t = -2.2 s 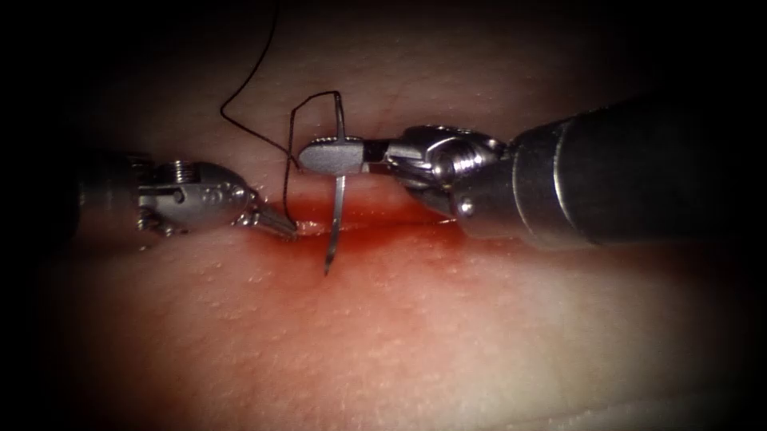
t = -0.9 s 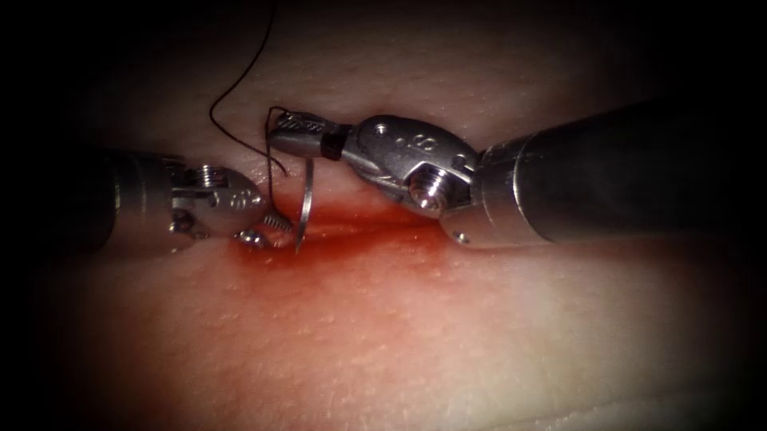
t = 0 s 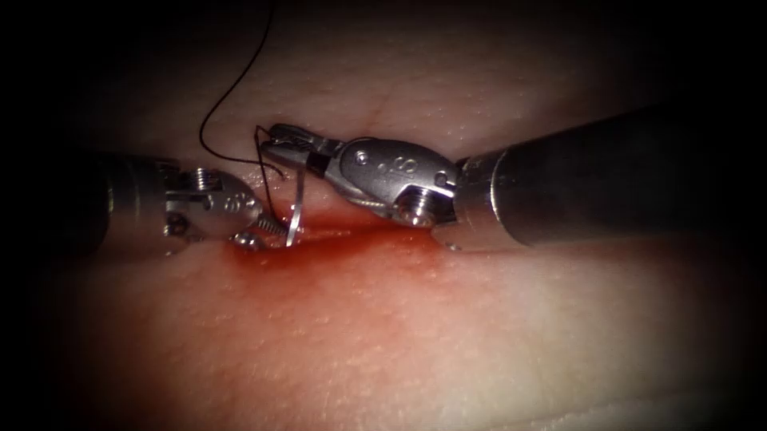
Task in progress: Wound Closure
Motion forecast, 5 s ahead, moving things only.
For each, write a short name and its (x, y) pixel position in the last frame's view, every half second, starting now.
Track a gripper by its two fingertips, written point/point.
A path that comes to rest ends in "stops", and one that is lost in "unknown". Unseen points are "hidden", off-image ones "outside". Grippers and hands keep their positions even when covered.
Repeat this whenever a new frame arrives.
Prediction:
curved metal suture needle: (297, 195) (284, 219) (285, 205) (284, 194) (284, 187) (283, 181) (280, 182) (269, 190) (260, 203) (255, 217) (259, 218)
left gripper: (288, 232)/(266, 250) (279, 221)/(261, 249) (257, 234)/(255, 257) (258, 305)/(258, 320) (267, 311)/(267, 323) (271, 311)/(270, 323) (271, 311)/(270, 323) (271, 312)/(270, 325) (270, 315)/(270, 328) (265, 308)/(265, 321) (261, 307)/(261, 320)
right gripper: (270, 131)/(261, 148) (253, 164)/(246, 183) (256, 143)/(248, 161) (254, 129)/(247, 147) (259, 121)/(249, 139) (255, 132)/(248, 142) (249, 141)/(244, 148) (236, 154)/(231, 160) (224, 166)/(219, 173) (214, 179)/(209, 188) (231, 163)/(213, 190)

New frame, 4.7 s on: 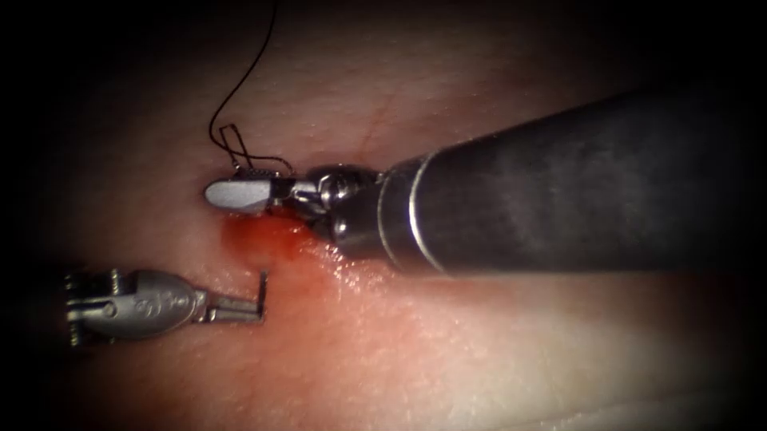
curved metal suture needle: (253, 223) (262, 214) (266, 208) (272, 199) (277, 190) (278, 194) (278, 206) (250, 230) (218, 197) (189, 125) (162, 91)
left gripper: (262, 305)/(262, 318) (260, 308)/(260, 321) (256, 308)/(255, 320) (252, 276)/(252, 307) (247, 243)/(249, 295) (268, 240)/(268, 294) (287, 249)/(285, 276) (268, 242)/(263, 259) (229, 203)/(225, 223) (183, 146)/(182, 173) (151, 121)/(152, 153)
right gripper: (210, 184)/(205, 194) (244, 148)/(218, 187) (246, 175)/(240, 183) (303, 172)/(293, 196) (360, 169)/(346, 208) (389, 159)/(378, 198) (397, 151)/(384, 192) (397, 151)/(383, 192) (373, 166)/(359, 212) (335, 189)/(321, 244) (303, 207)/(291, 261)

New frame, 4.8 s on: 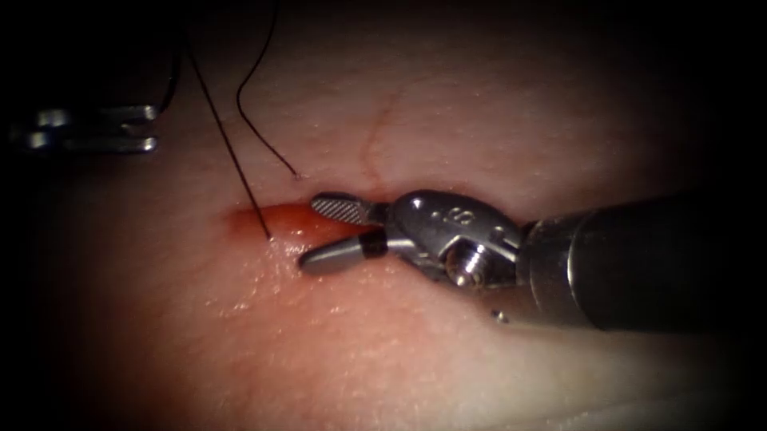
curved metal suture needle: (171, 81) (149, 105) (126, 129) (130, 179) (174, 267) (81, 186) (91, 172) (103, 183) (121, 223) (124, 238) (116, 209)
black suture thread: (237, 132) (247, 150) (258, 169) (267, 203) (274, 262) (252, 245) (252, 242) (253, 246) (259, 272) (260, 289) (256, 288)
left gripper: (156, 111)/(156, 144) (145, 136)/(147, 168) (134, 161)/(138, 192) (150, 214)/(156, 243) (209, 309)/(215, 335) (107, 207)/(113, 233) (121, 198)/(126, 223) (134, 211)/(140, 236) (152, 255)/(160, 282) (155, 271)/(162, 299) (145, 237)/(153, 263)
right gripper: (312, 202)/(298, 263) (290, 215)/(280, 257) (269, 228)/(262, 251) (249, 278)/(244, 291) (230, 384)/(224, 400) (274, 280)/(262, 358) (261, 223)/(254, 296) (266, 255)/(261, 285) outside (289, 385)/(288, 429) (280, 301)/(283, 368)

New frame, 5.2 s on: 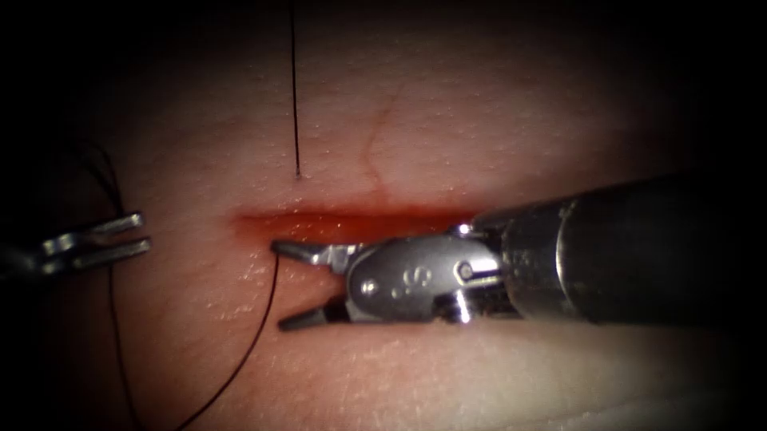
curved metal suture needle: (113, 194) (119, 198) (125, 203) (131, 207) (132, 210) (129, 212) stops
left gripper: (141, 219)/(150, 244) (149, 225)/(157, 251) (157, 231)/(165, 257) (164, 237)/(173, 263) (167, 241)/(174, 267) (163, 243)/(171, 271) stops
right gripper: (273, 245)/(279, 326) (286, 284)/(289, 342) (298, 323)/(299, 358) (310, 362)/(309, 375) outside (315, 403)/(324, 429) (309, 284)/(316, 365) (288, 234)/(294, 295) (271, 253)/(271, 264) (302, 305)/(301, 318) (339, 372)/(338, 387)

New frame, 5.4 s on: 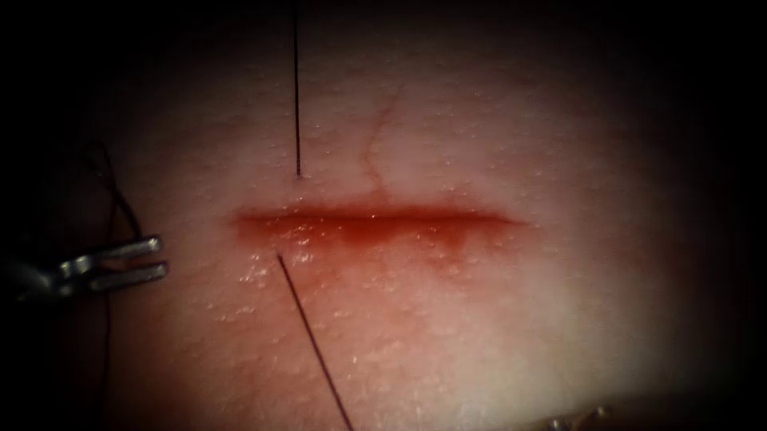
right gripper: outside (338, 293)/(342, 377) (301, 231)/(303, 306) (321, 278)/(322, 327) (341, 326)/(340, 348) (356, 358)/(356, 382) (367, 379)/(370, 423) (336, 323)/(341, 380) (294, 247)/(300, 316) (278, 249)/(281, 297) (314, 310)/(315, 328)

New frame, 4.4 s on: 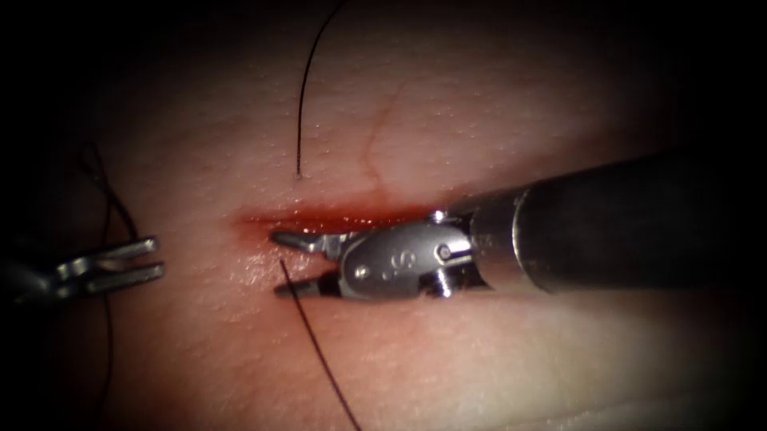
right gripper: (271, 237)/(274, 291) (307, 298)/(308, 322) outside outside (341, 379)/(344, 404) (307, 319)/(307, 338) (272, 259)/(271, 272) (319, 323)/(318, 337) (367, 388)/(366, 402) outside (358, 274)/(368, 350)

